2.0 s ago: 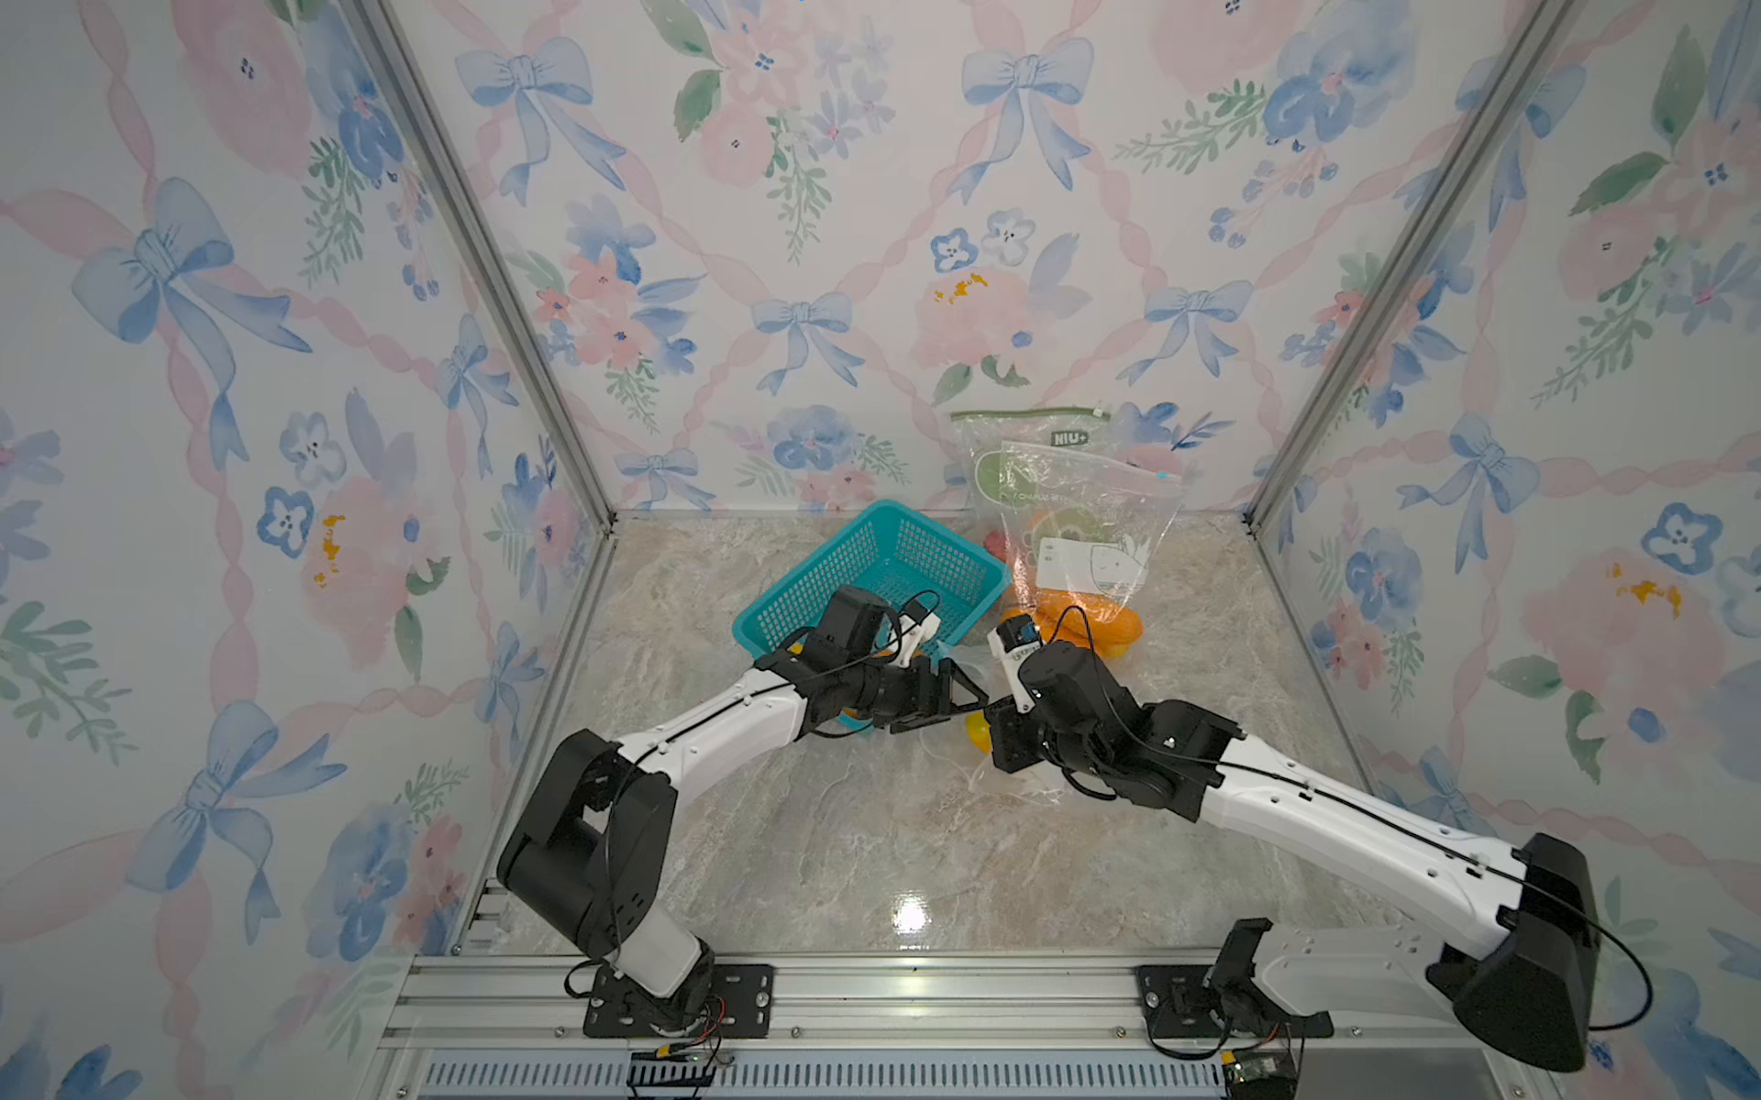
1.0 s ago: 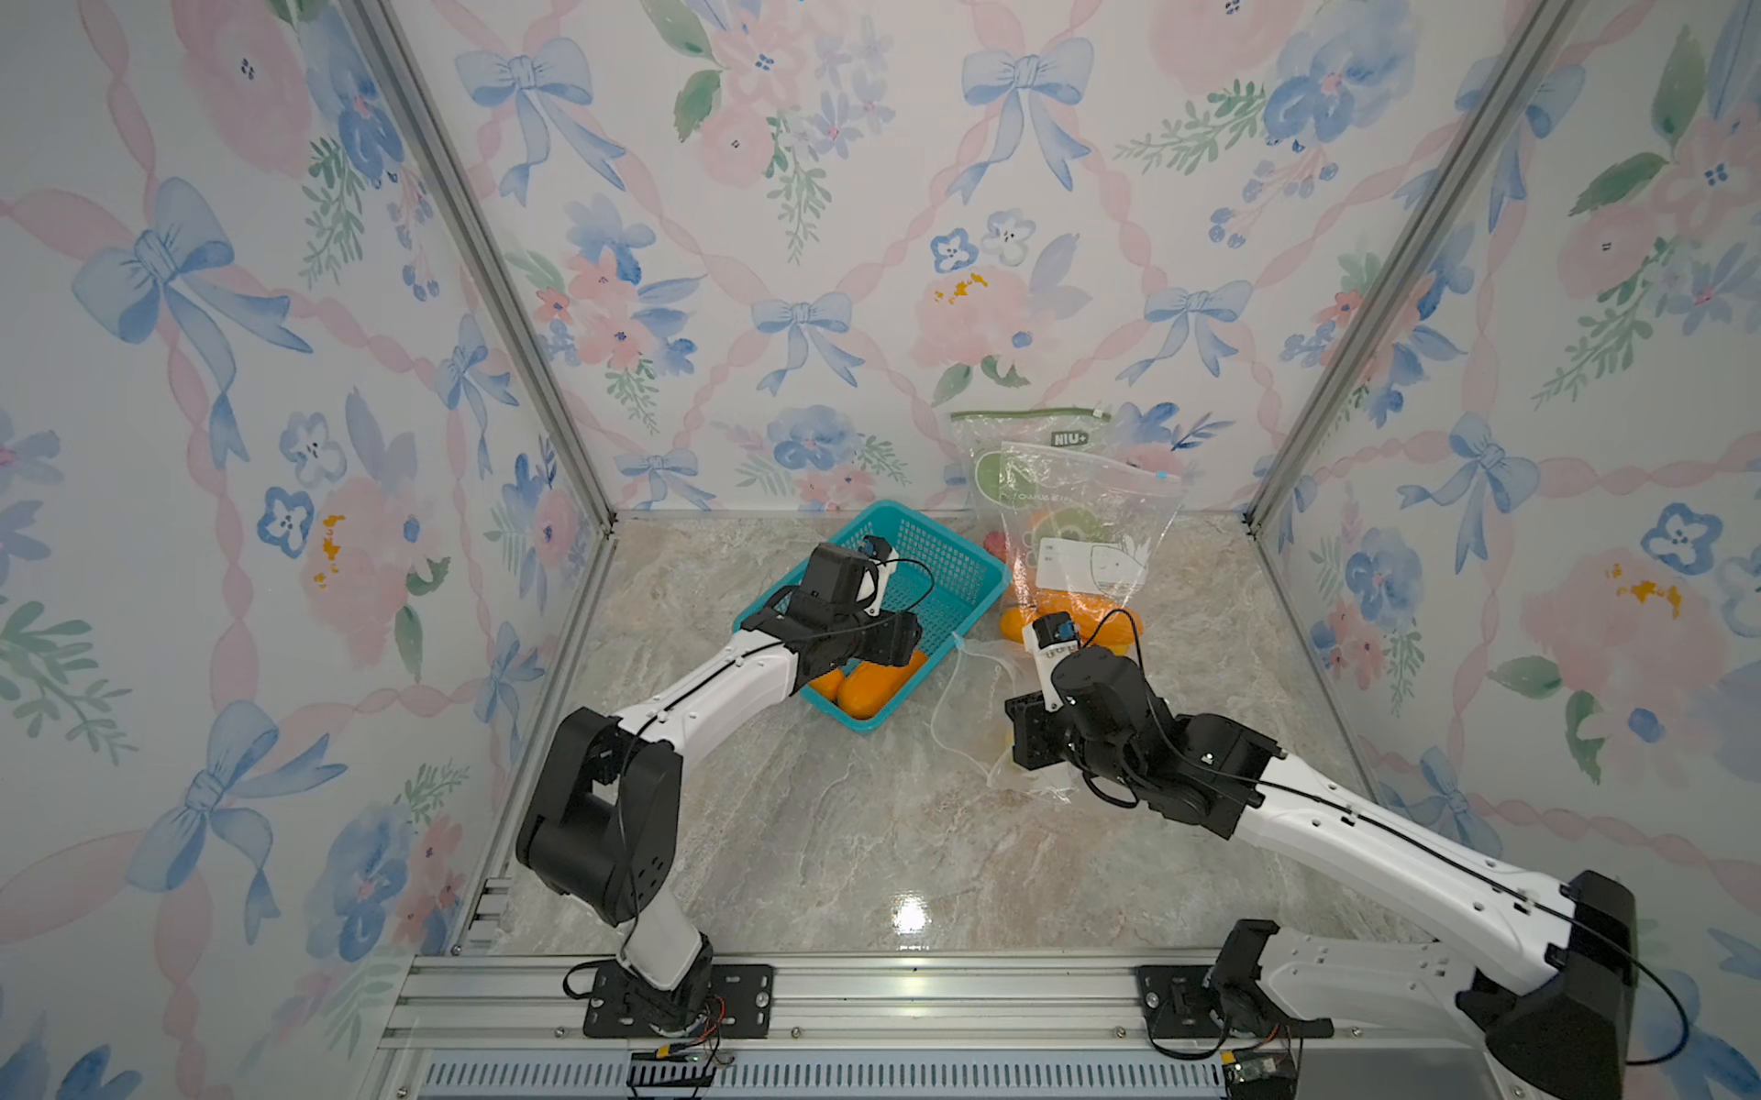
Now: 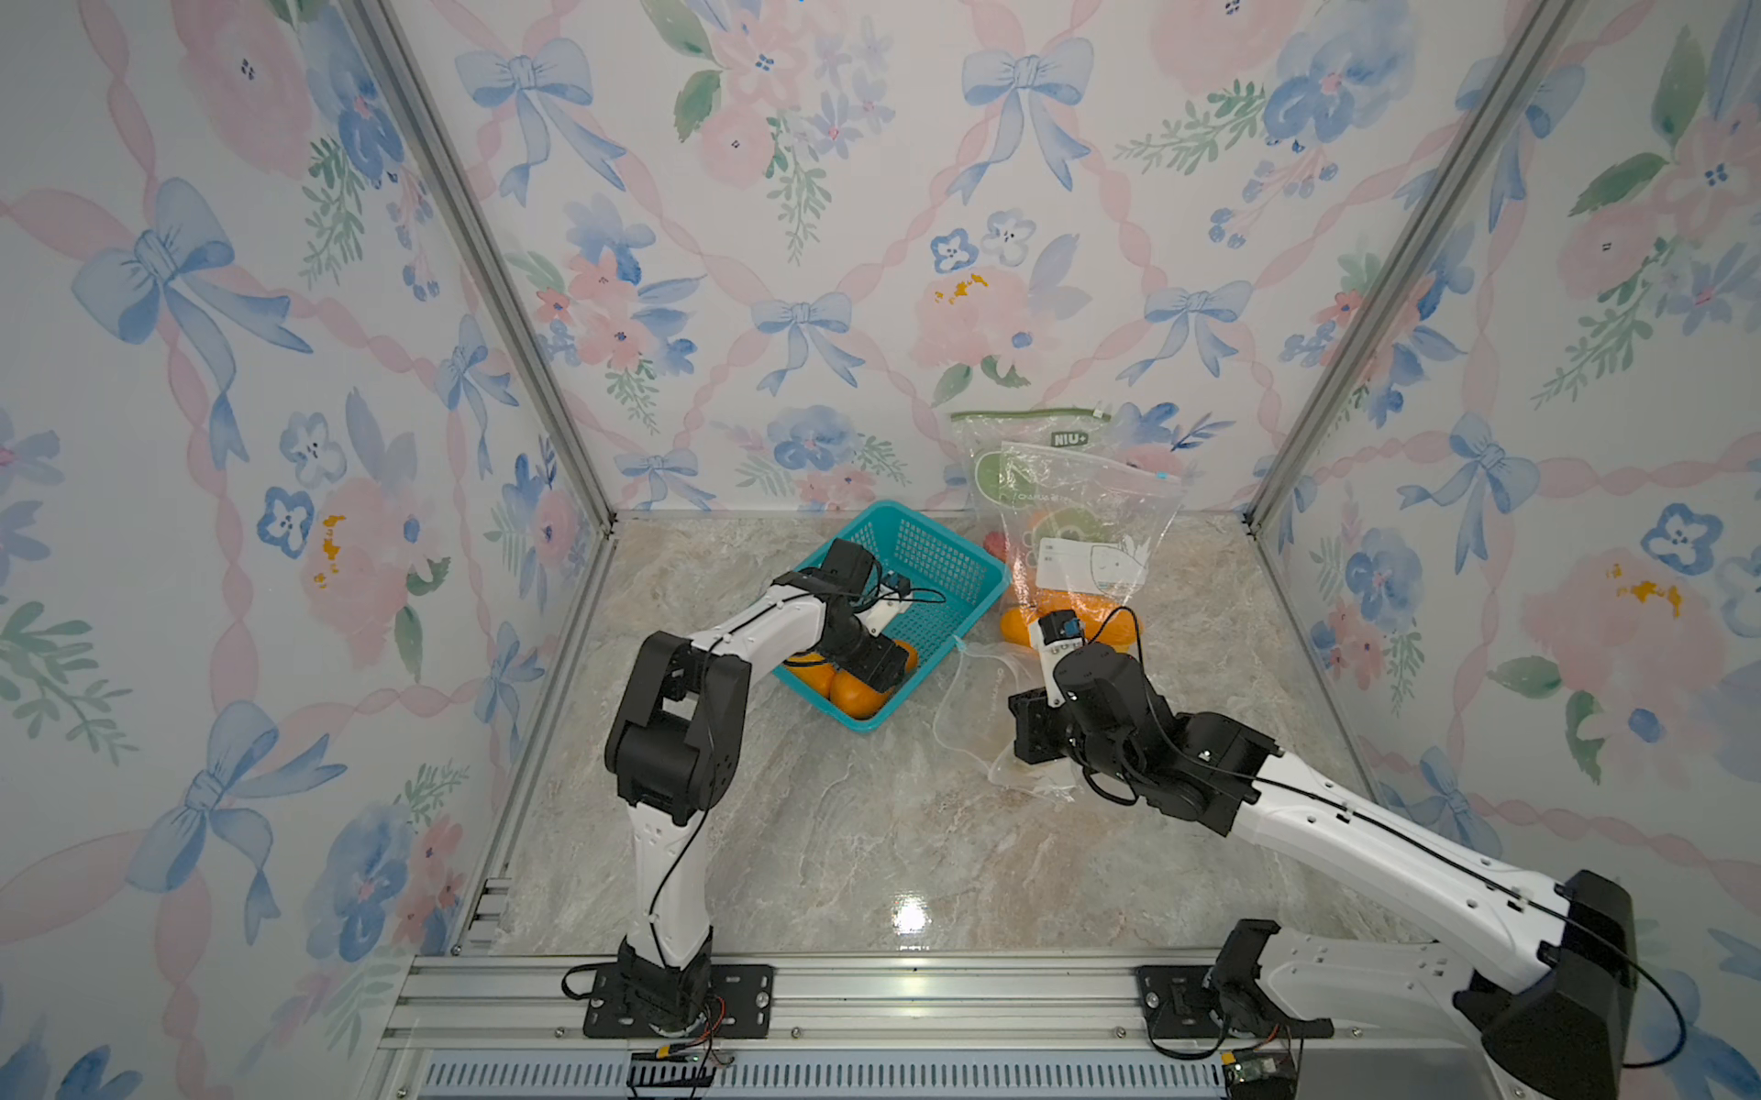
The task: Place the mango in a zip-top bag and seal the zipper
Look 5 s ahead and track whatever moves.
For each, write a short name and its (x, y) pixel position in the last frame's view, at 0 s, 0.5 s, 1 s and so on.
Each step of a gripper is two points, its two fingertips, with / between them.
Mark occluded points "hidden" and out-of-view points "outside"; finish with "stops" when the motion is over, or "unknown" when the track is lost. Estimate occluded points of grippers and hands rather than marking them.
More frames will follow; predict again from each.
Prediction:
orange mango: (872, 679) (856, 671) (858, 658) (847, 621) (851, 622) (899, 648) (946, 639) (964, 630) (974, 647) (991, 675) (1001, 688)
small yellow mango: hidden (1048, 742) (1052, 748) (1058, 746) (1057, 745) (1052, 741) (1041, 728) (1039, 711) (1046, 699) stops
clear zip-top bag: (1010, 715) (1026, 712) (1038, 715) (1042, 715) (1043, 713) (1041, 710) (1034, 704) (1028, 686) (1019, 674) stops
robot's left gripper: (860, 655)/(900, 680) (854, 641)/(888, 661) (859, 627)/(894, 645) (835, 584)/(876, 596) (827, 594)/(870, 600) (883, 629)/(920, 624) (934, 617)/(971, 612) (947, 604)/(986, 602) (956, 599)/(996, 598) (929, 579)/(984, 578) (834, 562)/(890, 546)
robot's right gripper: (1009, 698)/(1010, 698) (1012, 694)/(1012, 694) (1020, 695)/(1020, 695) (1028, 694)/(1028, 694) (1019, 693)/(1019, 693) (1010, 688)/(1010, 688) (1006, 673)/(1006, 673) (1004, 648)/(1005, 648) (1009, 622)/(1009, 623) stops

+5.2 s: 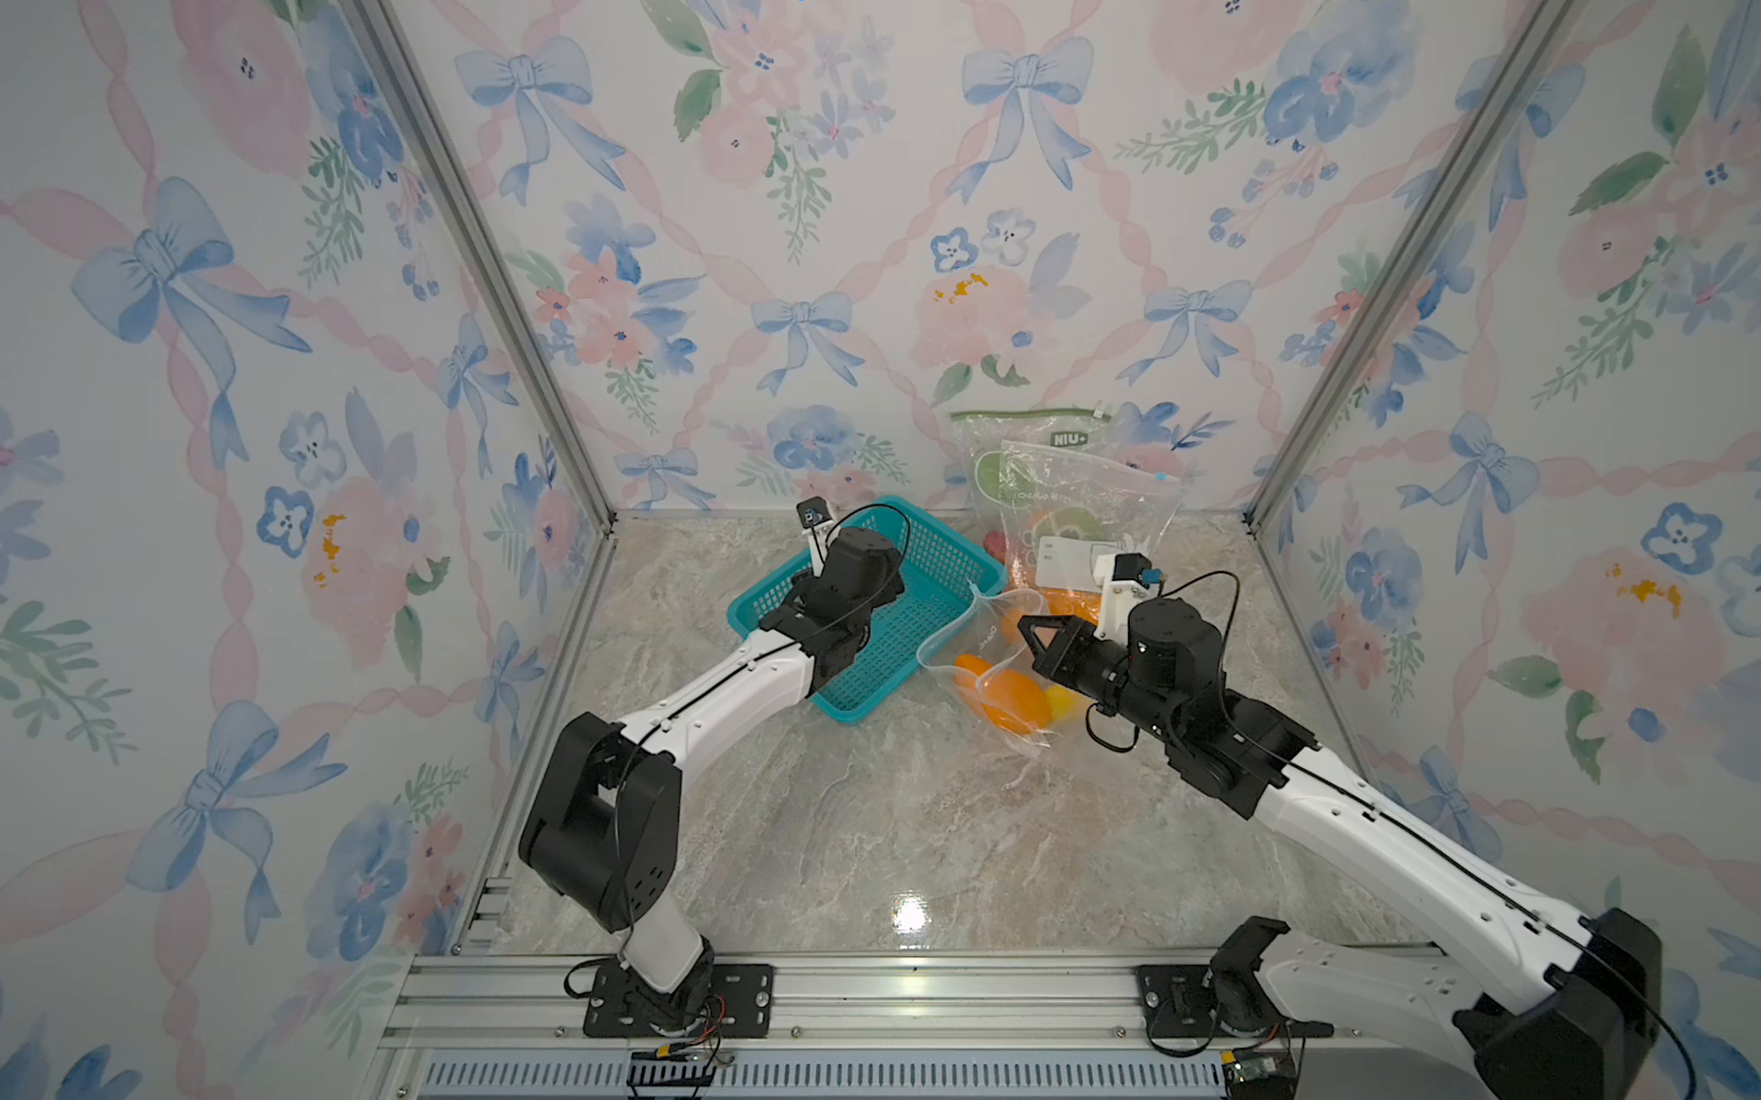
yellow-orange mango: hidden (806, 665) (808, 664) (821, 658) (835, 651) (847, 639) (872, 618) (911, 612) (964, 619) (996, 632) (1010, 647)
robot's left gripper: (825, 571)/(879, 551) (796, 601)/(841, 573) (779, 639)/(818, 606) (790, 645)/(828, 616) (804, 641)/(822, 628) (809, 600)/(831, 587) (822, 584)/(844, 570) (914, 574)/(936, 566) (961, 574)/(983, 568) (985, 592)/(1009, 587) (985, 595)/(1026, 585)

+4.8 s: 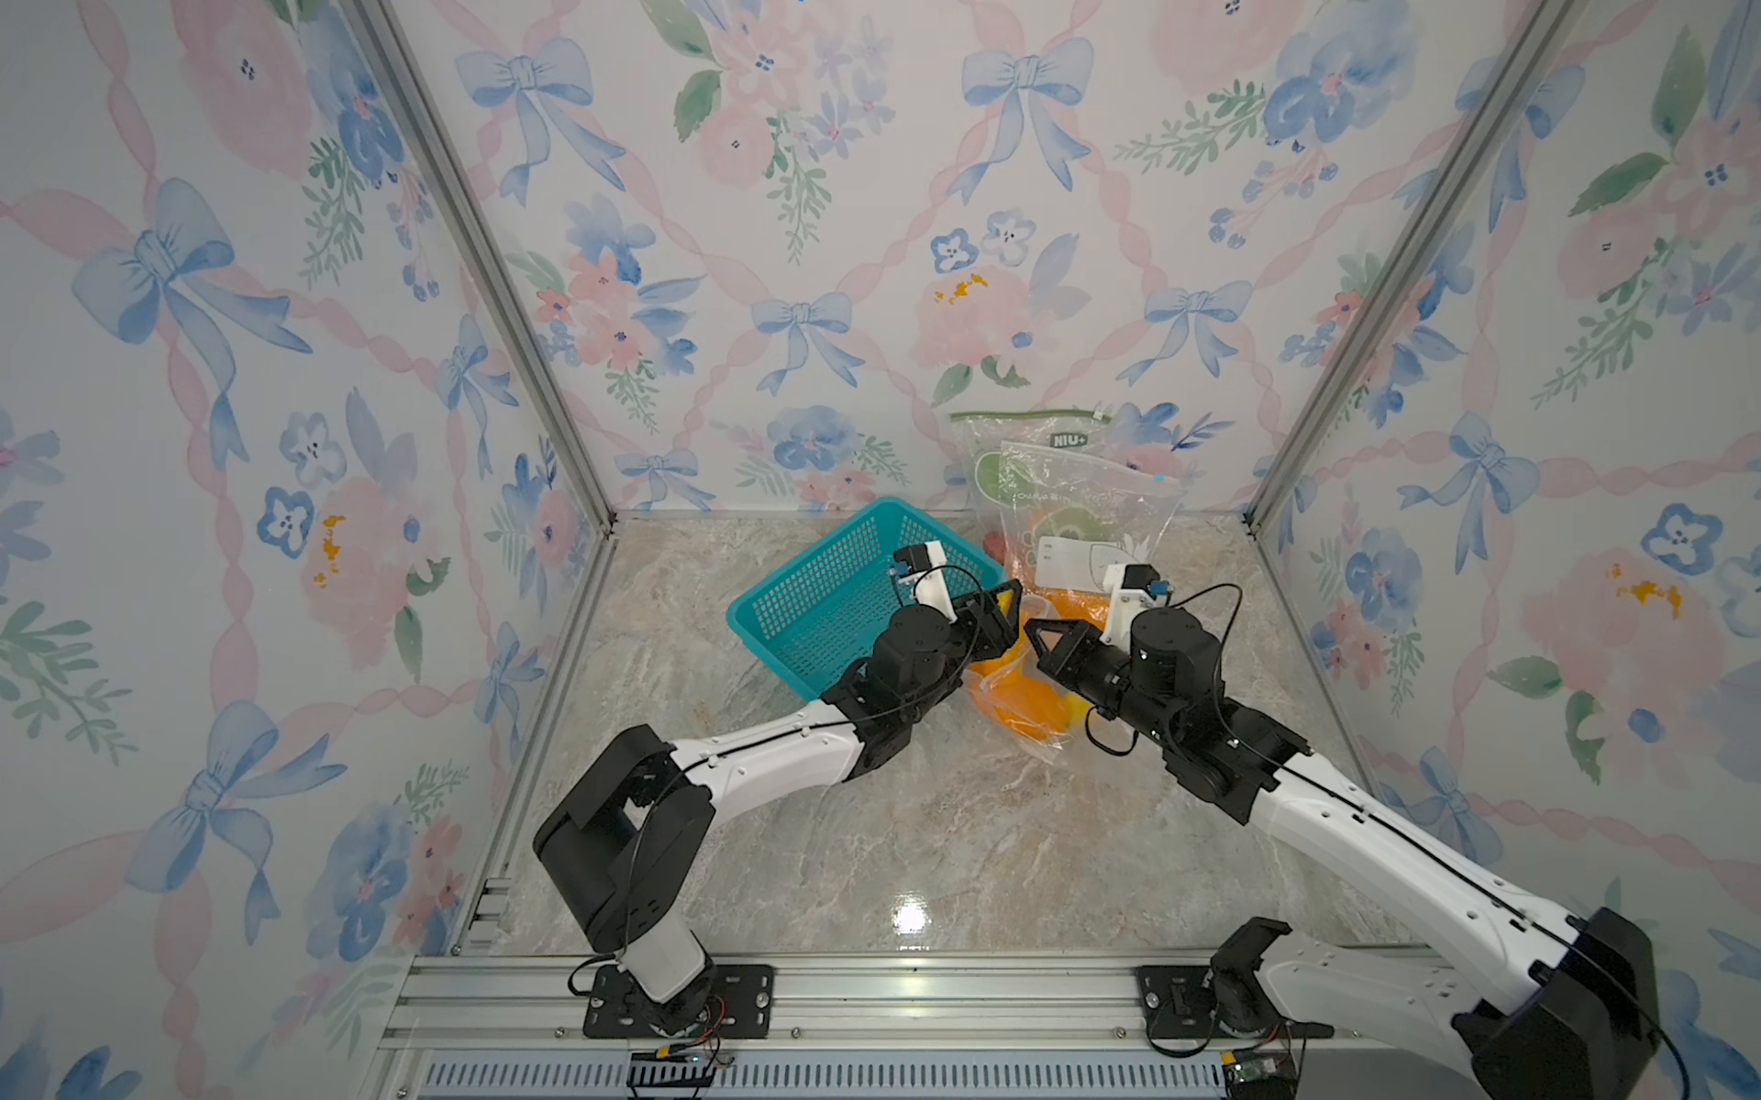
orange mango: (1024, 704) (1018, 704) (1013, 713) (1009, 732) (1015, 747) (1025, 746) (1026, 734) (1026, 734) (1030, 712) (1028, 729) (1018, 756)
yellow-orange mango: (1001, 641) (1028, 659) (1037, 676) (1026, 692) (995, 704) (970, 708) (974, 707) (972, 705) (971, 700) (963, 726) (950, 749)
small yellow mango: (1065, 707) (1067, 707) (1058, 718) (1037, 743) (1030, 745) (1032, 737) hidden hidden (993, 679) (1003, 692) (1010, 702)
clear zip-top bag: (1024, 685) (1018, 679) (1014, 683) (1011, 696) (1015, 704) (1023, 700) (1026, 690) (1028, 688) (1031, 667) (1012, 666) (987, 678)
robot's left gripper: (985, 594)/(1021, 585) (975, 591)/(1017, 581) (894, 585)/(948, 580) (901, 601)/(963, 619) (825, 576)/(893, 593) (879, 625)/(922, 684) (966, 636)/(975, 675) (984, 653)/(985, 655) (969, 592)/(970, 594) (954, 578)/(955, 580) (954, 579)/(954, 580)
robot's right gripper: (1028, 622)/(1028, 622) (1029, 616)/(1030, 616) (1041, 627)/(1042, 627) (1057, 641)/(1058, 641) (1049, 617)/(1050, 617) (1071, 601)/(1071, 601) (1061, 595)/(1062, 595) (1061, 594)/(1062, 594) (1099, 587)/(1099, 587) (1120, 619)/(1167, 600) (1003, 592)/(1027, 560)

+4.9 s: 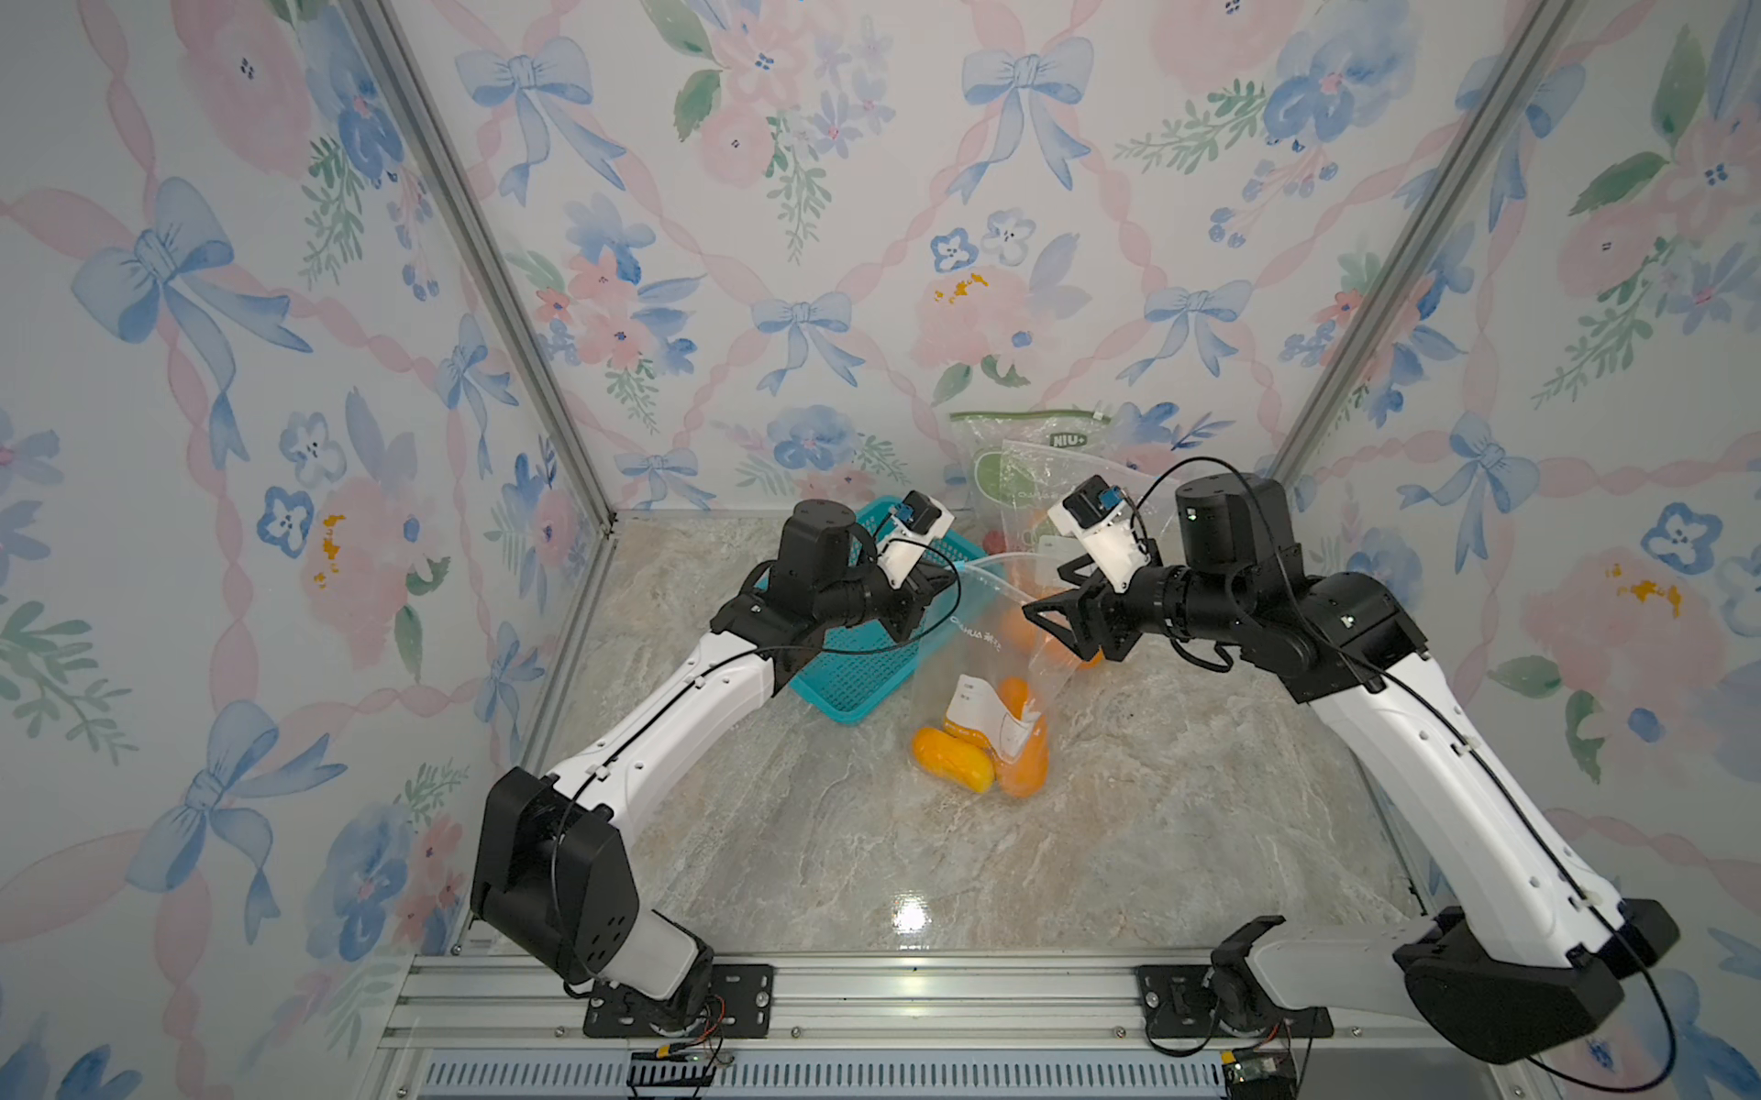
orange mango: (1024, 759) (1004, 748) (1004, 748) (1004, 748) (1004, 748) (1004, 748) (1007, 751) (1011, 749) (1000, 737) (980, 745) (990, 712)
yellow-orange mango: (955, 756) (935, 729) (933, 736) (933, 735) (933, 736) (933, 737) (936, 741) (942, 743) (931, 737) (911, 754) (931, 741)
small yellow mango: (1013, 707) (1001, 690) (997, 690) (996, 690) (995, 690) (992, 690) (994, 693) (998, 694) (978, 692) (941, 712) (938, 702)
clear zip-top bag: (991, 676) (977, 682) (979, 682) (980, 682) (980, 682) (978, 682) (975, 680) (969, 673) (956, 668) (935, 674) (930, 648)
robot's left gripper: (953, 576)/(954, 577) (952, 590)/(953, 592) (947, 591)/(948, 593) (943, 590)/(943, 592) (941, 591)/(942, 593) (937, 590)/(938, 592) (924, 586)/(924, 587) (885, 579)/(886, 580) (852, 580)/(854, 581) (834, 588)/(835, 589) (829, 586)/(830, 586)
robot's right gripper: (1026, 609)/(1059, 572) (957, 580)/(971, 554) (944, 583)/(953, 564) (943, 588)/(947, 577) (942, 589)/(945, 580) (934, 586)/(936, 581) (944, 584)/(945, 580) (1005, 596)/(1007, 591) (1050, 609)/(1052, 604) (1046, 591)/(1048, 587) (1008, 541)/(1011, 538)

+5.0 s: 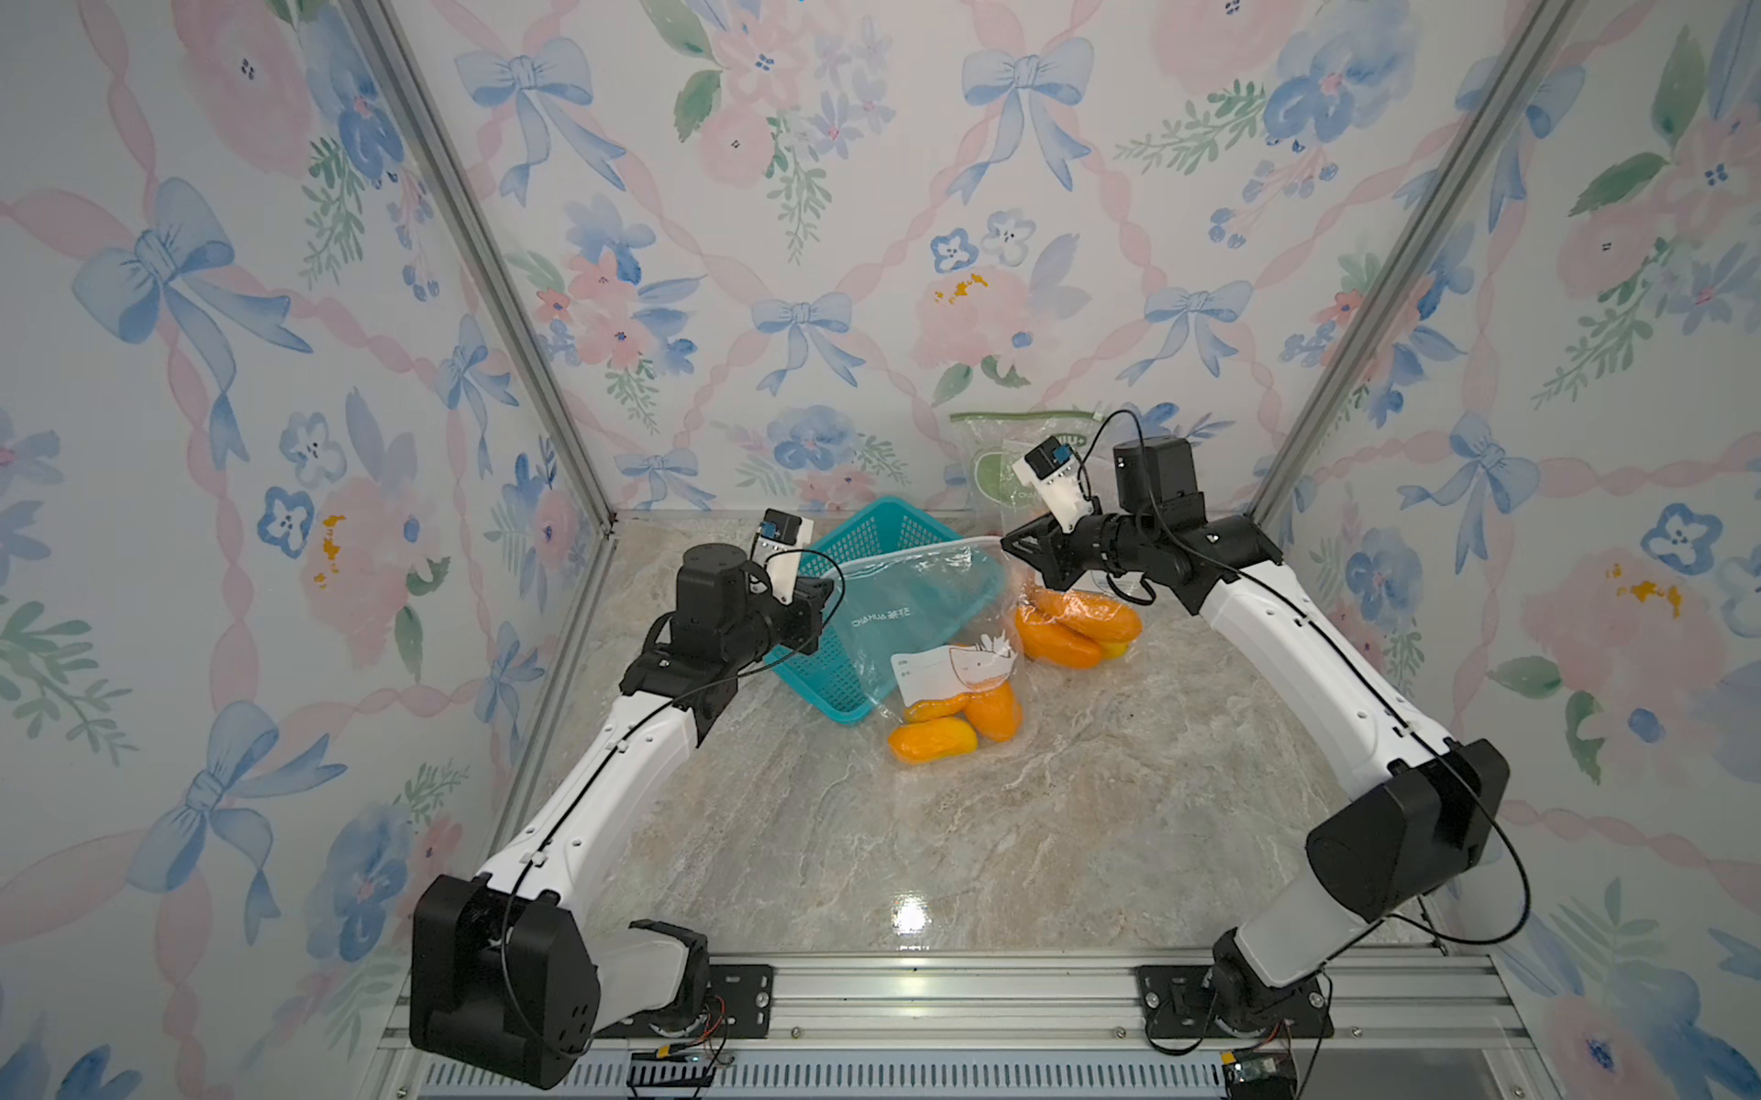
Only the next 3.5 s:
robot's left gripper: (829, 585)/(831, 585) (812, 562)/(843, 569) (749, 537)/(822, 546) (652, 626)/(729, 603) (661, 698)/(734, 681) (689, 681)/(761, 678) stops
robot's right gripper: (1006, 540)/(1009, 537) (991, 528)/(1038, 500) (1039, 515)/(1103, 496) (1135, 614)/(1211, 618) (1153, 658)/(1225, 671) (1149, 643)/(1221, 649) (1146, 645)/(1216, 651) (1145, 657)/(1213, 663)

